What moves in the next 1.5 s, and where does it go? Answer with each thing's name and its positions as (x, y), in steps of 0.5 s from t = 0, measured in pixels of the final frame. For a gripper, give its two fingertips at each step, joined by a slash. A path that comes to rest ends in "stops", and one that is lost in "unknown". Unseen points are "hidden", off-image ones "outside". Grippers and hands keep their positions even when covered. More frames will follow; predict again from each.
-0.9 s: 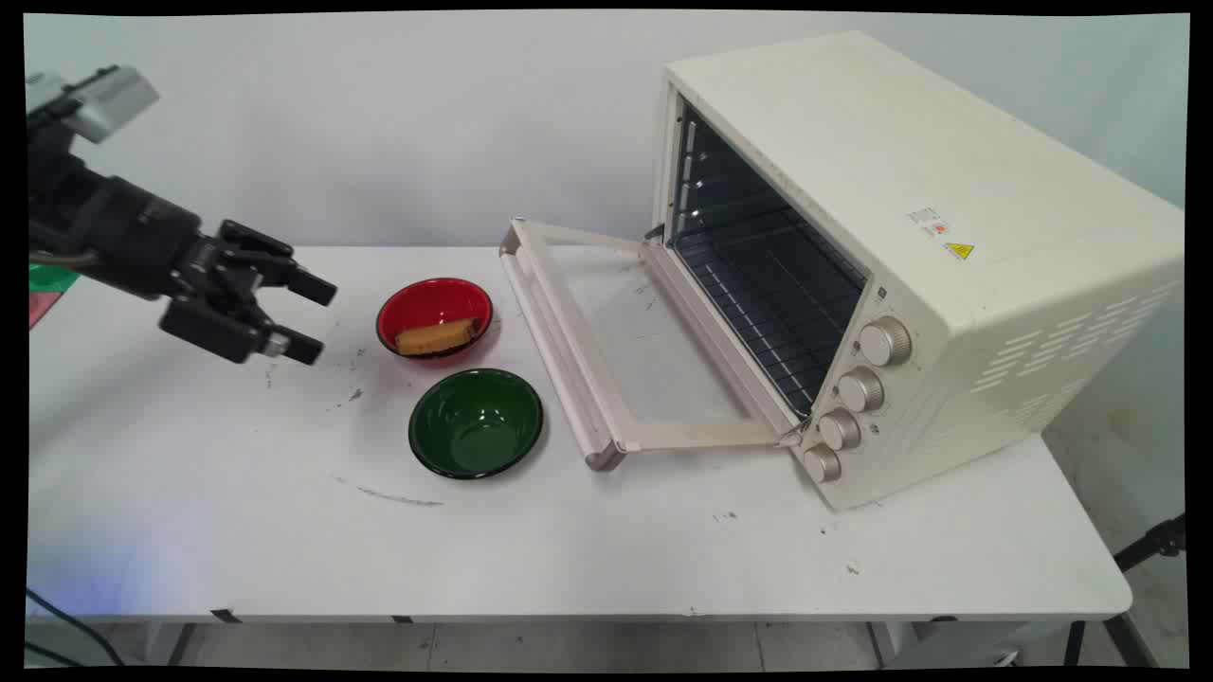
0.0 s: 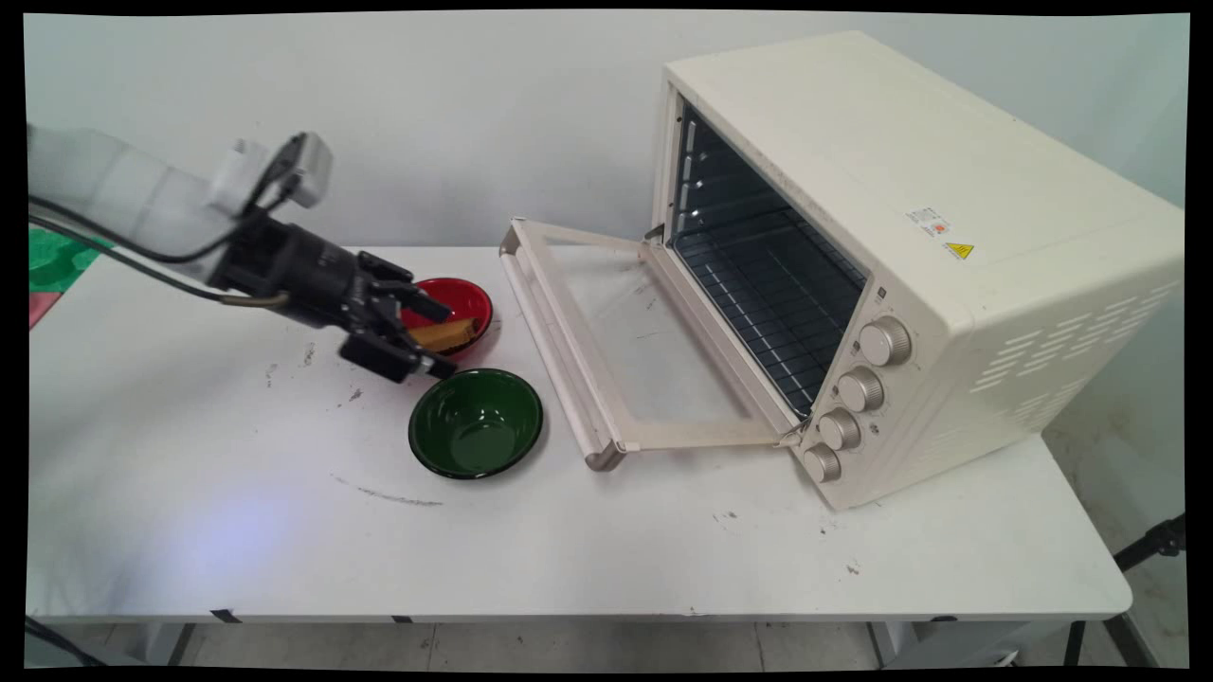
robot gripper: (449, 314)/(453, 371) (486, 331)/(488, 368) (524, 348)/(522, 364) (541, 347)/(539, 355)

